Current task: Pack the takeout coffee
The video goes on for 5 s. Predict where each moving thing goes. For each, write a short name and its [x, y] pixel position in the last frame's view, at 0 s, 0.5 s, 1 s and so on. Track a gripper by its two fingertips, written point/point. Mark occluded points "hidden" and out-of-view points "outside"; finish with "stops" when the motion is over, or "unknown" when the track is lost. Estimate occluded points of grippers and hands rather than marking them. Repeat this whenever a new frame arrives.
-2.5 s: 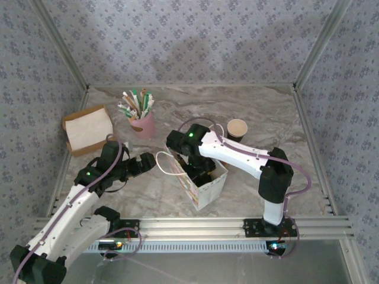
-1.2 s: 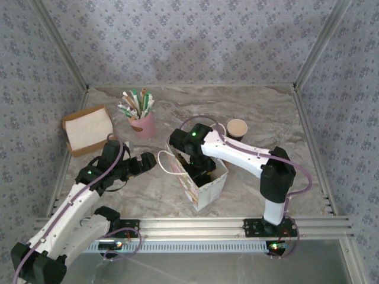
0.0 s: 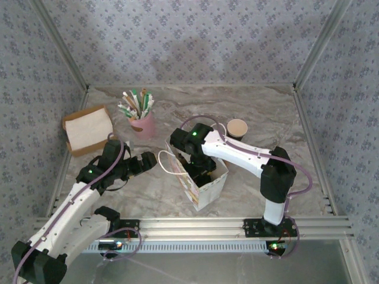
robot's right gripper: [193, 183]/[206, 175] [193, 183]/[206, 175] [194, 183]/[206, 175] [194, 183]/[206, 175] [194, 183]/[206, 175] [194, 183]/[206, 175] [194, 182]/[206, 175] [194, 183]/[207, 175] [194, 183]/[208, 174] [195, 183]/[211, 173] [195, 181]/[211, 170]

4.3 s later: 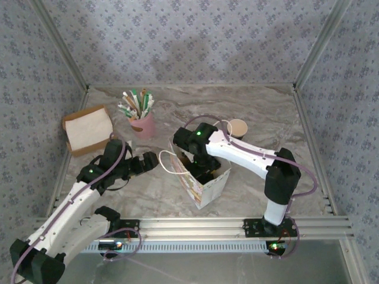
robot's left gripper: [139, 169]/[156, 160] [139, 169]/[157, 160] [139, 169]/[157, 160] [138, 161]/[155, 153] [135, 156]/[151, 149] [135, 156]/[151, 150] [135, 154]/[150, 149] [133, 152]/[147, 148] [123, 153]/[138, 149] [114, 162]/[128, 158] [130, 173]/[140, 168]
robot's right gripper: [194, 183]/[210, 173] [195, 182]/[211, 171] [195, 179]/[212, 168] [194, 177]/[212, 165] [194, 175]/[212, 163] [194, 172]/[212, 161] [194, 169]/[213, 158] [200, 164]/[219, 153] [214, 163]/[234, 152] [246, 163]/[266, 154] [254, 176]/[274, 173]

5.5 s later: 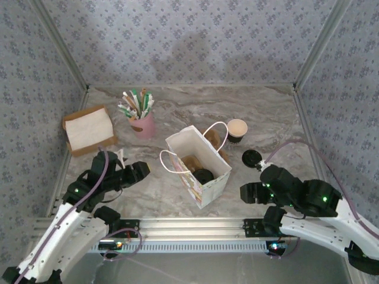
robot's left gripper: [141, 174]/[150, 168] [159, 171]/[167, 166] [165, 163]/[173, 158] [157, 154]/[166, 149] [129, 144]/[147, 135] [125, 115]/[139, 110] [135, 95]/[143, 93] [134, 90]/[140, 88] [130, 90]/[136, 89] [133, 92]/[138, 90] [136, 91]/[136, 91]
robot's right gripper: [242, 191]/[257, 189] [223, 194]/[235, 192] [214, 190]/[226, 188] [211, 187]/[223, 185] [228, 180]/[245, 177] [233, 154]/[254, 154] [232, 141]/[251, 146] [231, 138]/[249, 144] stops

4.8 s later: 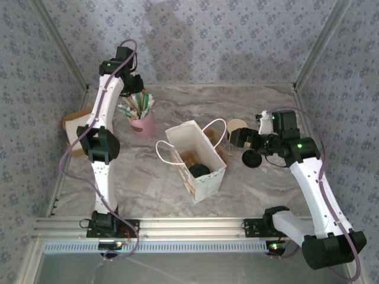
green wrapped straw: [141, 108] [141, 99] [140, 90] [142, 83] [156, 91] [183, 125] [182, 133] [183, 140] [184, 146] [191, 152] [196, 160]
robot's left gripper: [135, 91]/[137, 90] [136, 91]/[136, 91] [130, 74]/[130, 74] [122, 60]/[122, 60] [136, 65]/[136, 65] [171, 99]/[171, 99] [183, 111]/[183, 111] [189, 131]/[189, 131] [186, 132]/[191, 135] [176, 124]/[194, 131] [168, 110]/[193, 118]
robot's right gripper: [231, 139]/[248, 144] [231, 139]/[247, 144] [234, 137]/[251, 142] [237, 143]/[253, 148] [239, 146]/[255, 151] [241, 150]/[257, 154] [240, 154]/[256, 159] [240, 158]/[256, 163] [238, 157]/[254, 162] [238, 157]/[253, 162] [243, 160]/[260, 166]

